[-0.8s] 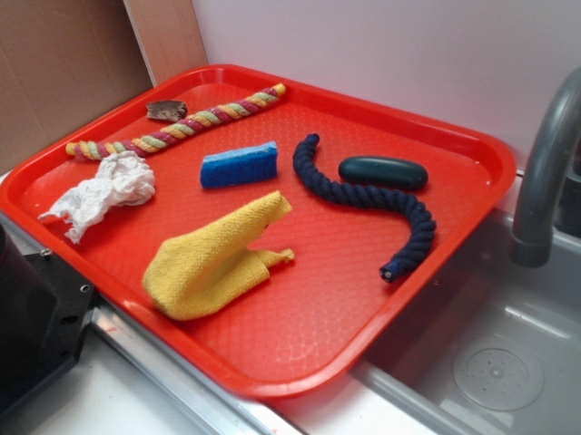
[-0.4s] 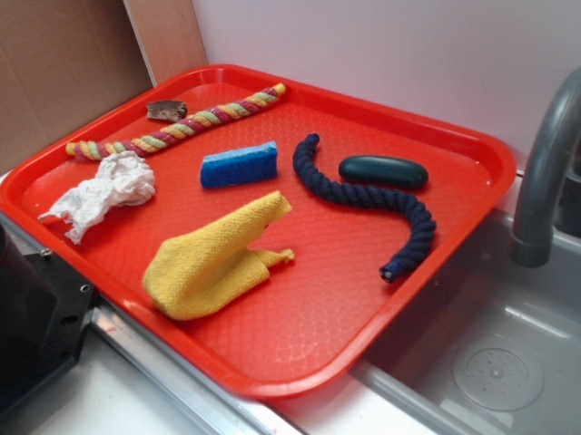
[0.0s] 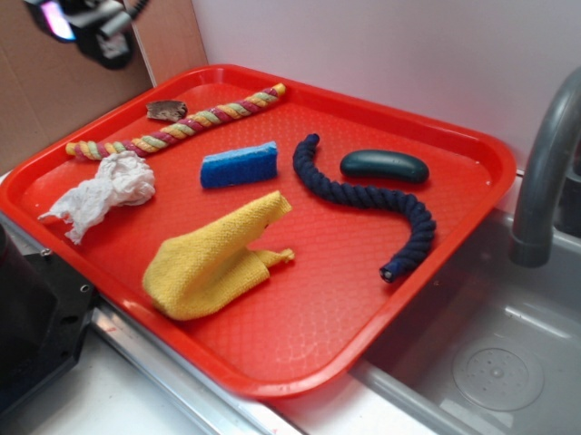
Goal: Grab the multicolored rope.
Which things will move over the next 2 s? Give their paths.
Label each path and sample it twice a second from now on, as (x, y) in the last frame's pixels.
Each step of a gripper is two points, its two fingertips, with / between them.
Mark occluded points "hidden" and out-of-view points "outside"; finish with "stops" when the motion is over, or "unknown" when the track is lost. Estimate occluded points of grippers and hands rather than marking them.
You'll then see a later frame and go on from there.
multicolored rope: (179, 130) (179, 130) (179, 127) (179, 122) (180, 116)
black robot gripper: (62, 40)/(115, 67) (118, 90)/(162, 115) (151, 120)/(188, 142) (150, 119)/(183, 138) (149, 119)/(178, 135)

